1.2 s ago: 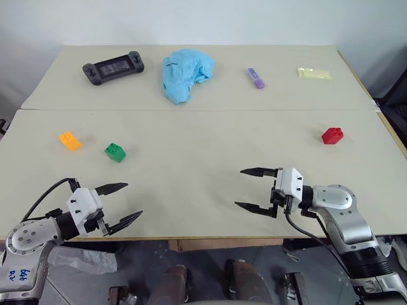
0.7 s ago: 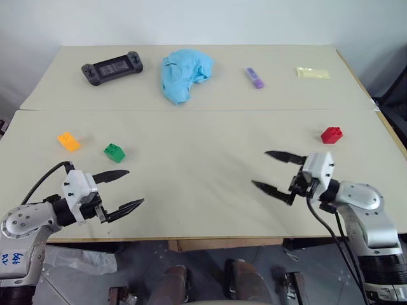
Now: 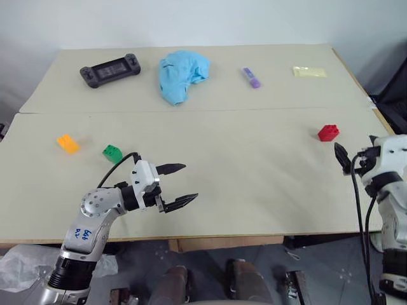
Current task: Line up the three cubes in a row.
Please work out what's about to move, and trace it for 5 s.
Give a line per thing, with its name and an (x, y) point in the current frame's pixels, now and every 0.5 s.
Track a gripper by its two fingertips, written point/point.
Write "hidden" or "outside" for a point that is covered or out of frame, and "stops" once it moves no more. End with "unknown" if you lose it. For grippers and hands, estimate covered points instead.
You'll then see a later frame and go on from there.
red cube: (328, 133) (333, 134) (315, 130) (260, 138) (238, 154) (216, 170) (214, 173) (216, 173) stops
green cube: (113, 154) (115, 152) (112, 154) (108, 156) (108, 156) (108, 156) (112, 154) (114, 153) (113, 154) (151, 159) (179, 168)
left gripper: (186, 166)/(198, 194) (188, 166)/(200, 195) (180, 169)/(193, 197) (166, 173)/(180, 201) (152, 177)/(168, 203) (139, 182)/(156, 206) (92, 187)/(117, 203) (61, 180)/(90, 188) (96, 151)/(114, 159) (143, 153)/(148, 164) (174, 159)/(175, 174)
right gripper: (370, 135)/(335, 142) (348, 117)/(323, 121) (319, 121)/(304, 128) (258, 126)/(253, 139) (235, 137)/(234, 158) (212, 148)/(214, 177) (218, 155)/(215, 187) (228, 171)/(224, 204) (227, 168)/(221, 201) (236, 176)/(231, 208) (250, 178)/(243, 210)

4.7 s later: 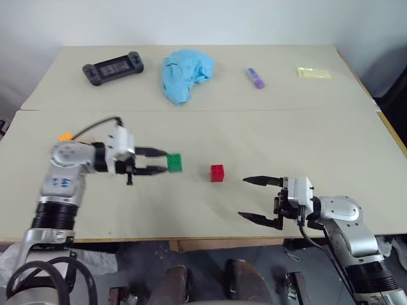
green cube: (174, 163) (182, 172) (178, 172) (174, 172) (182, 171) stops
yellow cube: (69, 142) (72, 140) (67, 143) (62, 146) (75, 139) (74, 139) (76, 137) (79, 134) (106, 138) (129, 154) (144, 168)
left gripper: (168, 153)/(169, 169) (178, 163)/(179, 177) (134, 156)/(147, 171) (89, 148)/(114, 166) (15, 200)/(49, 190) (47, 149)/(72, 139) (63, 133)/(82, 125) (69, 132)/(85, 125) (99, 132)/(111, 132) (127, 147)/(134, 154) (150, 159)/(152, 176)
right gripper: (242, 180)/(238, 212) (255, 177)/(247, 208) (245, 165)/(236, 197) (234, 153)/(226, 186) (216, 149)/(210, 185) (211, 148)/(204, 183) (211, 148)/(204, 183) (213, 149)/(204, 183) (219, 150)/(210, 184) (226, 154)/(216, 187) (231, 157)/(222, 190)

